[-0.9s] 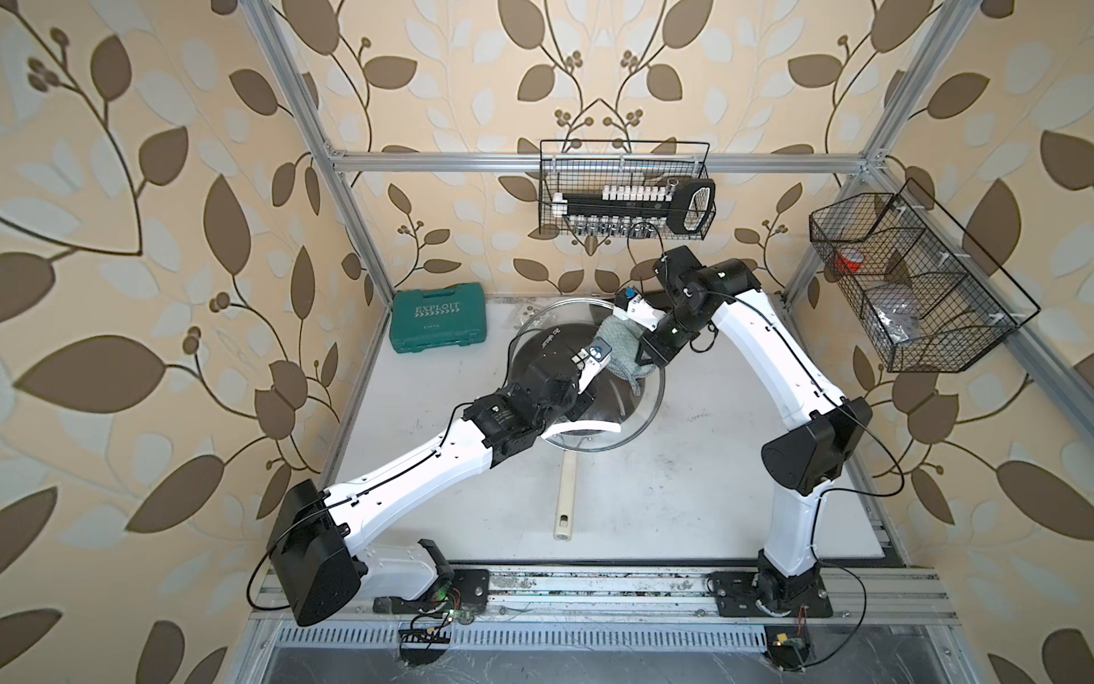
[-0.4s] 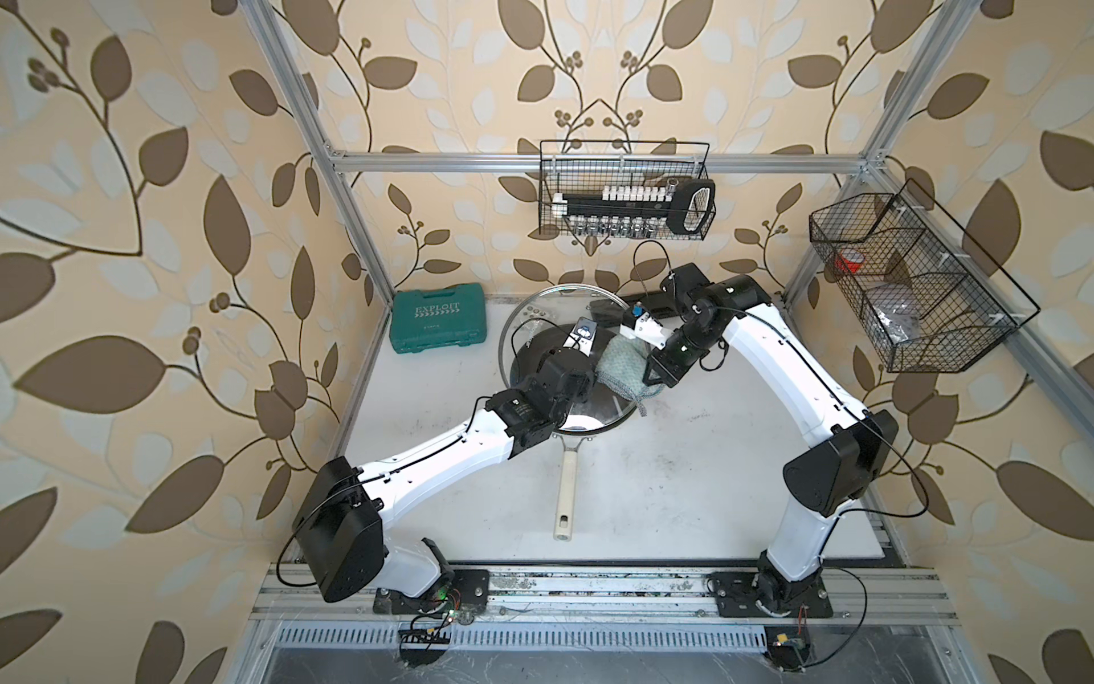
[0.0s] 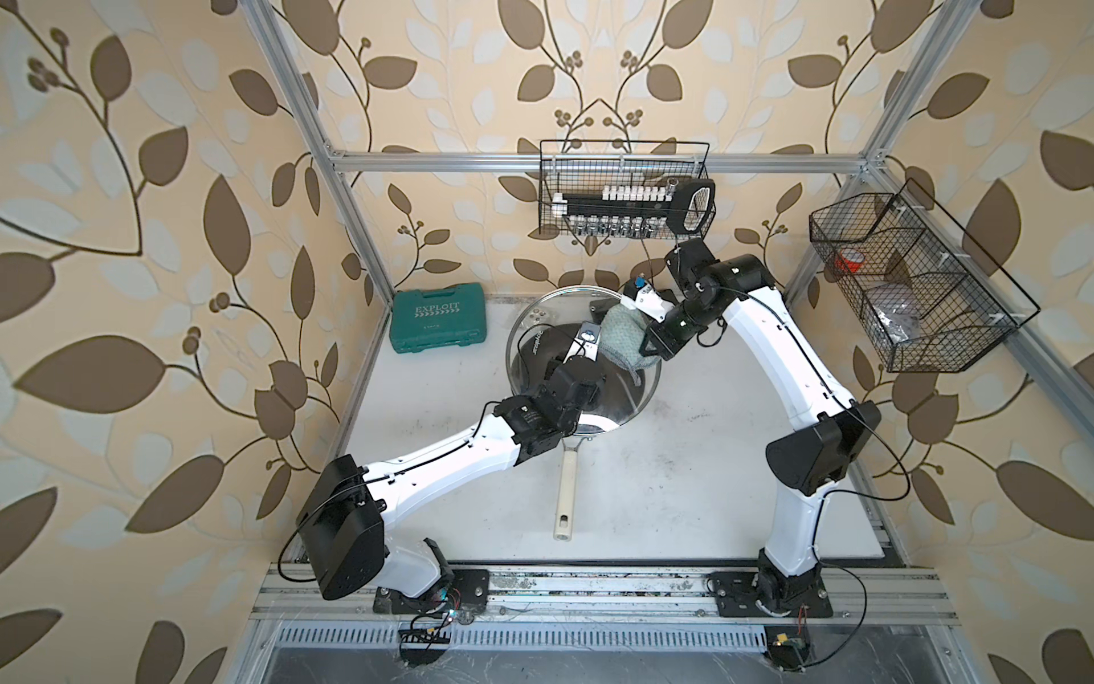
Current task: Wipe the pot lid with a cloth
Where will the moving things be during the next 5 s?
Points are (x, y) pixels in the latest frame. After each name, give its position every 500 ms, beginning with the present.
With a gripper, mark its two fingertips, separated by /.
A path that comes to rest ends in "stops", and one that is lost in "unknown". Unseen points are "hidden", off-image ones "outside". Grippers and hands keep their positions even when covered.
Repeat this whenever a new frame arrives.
grey-green cloth: (626, 339) (621, 328) (631, 365) (626, 360) (616, 337) (618, 333) (633, 378) (639, 407) (683, 402) (701, 399) (704, 403)
robot's left gripper: (574, 352)/(593, 359) (570, 358)/(590, 362) (574, 351)/(593, 353) (572, 348)/(592, 348) (572, 353)/(592, 354) (574, 358)/(594, 360) (575, 352)/(594, 353) (568, 346)/(588, 345) (556, 340)/(575, 340) (567, 362)/(584, 364) (571, 359)/(589, 361)
robot's right gripper: (644, 352)/(644, 351) (637, 341)/(638, 340) (650, 380)/(650, 380) (645, 371)/(646, 371) (634, 337)/(635, 336) (638, 342)/(639, 342) (648, 391)/(649, 390) (657, 414)/(657, 414) (705, 419)/(706, 419) (718, 411)/(719, 410) (716, 412)/(727, 410)

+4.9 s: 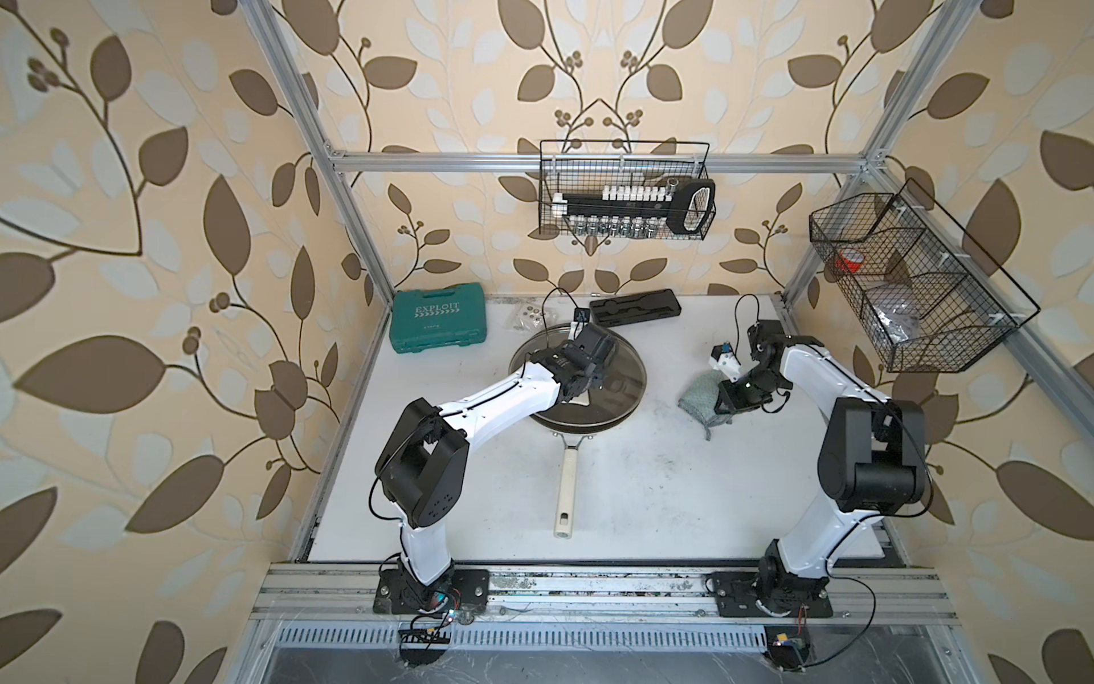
robot's left gripper: (571, 360)/(588, 361) (571, 359)/(589, 361) (571, 359)/(588, 360) (571, 358)/(588, 359) (571, 358)/(588, 359) (571, 358)/(588, 359) (568, 358)/(591, 358) (557, 359)/(598, 362) (455, 377)/(500, 374) (442, 409)/(485, 407) (442, 405)/(483, 404)
robot's right gripper: (718, 412)/(724, 410) (714, 412)/(729, 408) (712, 414)/(728, 411) (712, 417)/(728, 413) (712, 416)/(728, 412) (712, 416)/(728, 412) (712, 416)/(728, 412) (703, 417)/(735, 409) (704, 410)/(740, 401) (707, 401)/(746, 396) (711, 394)/(751, 390)

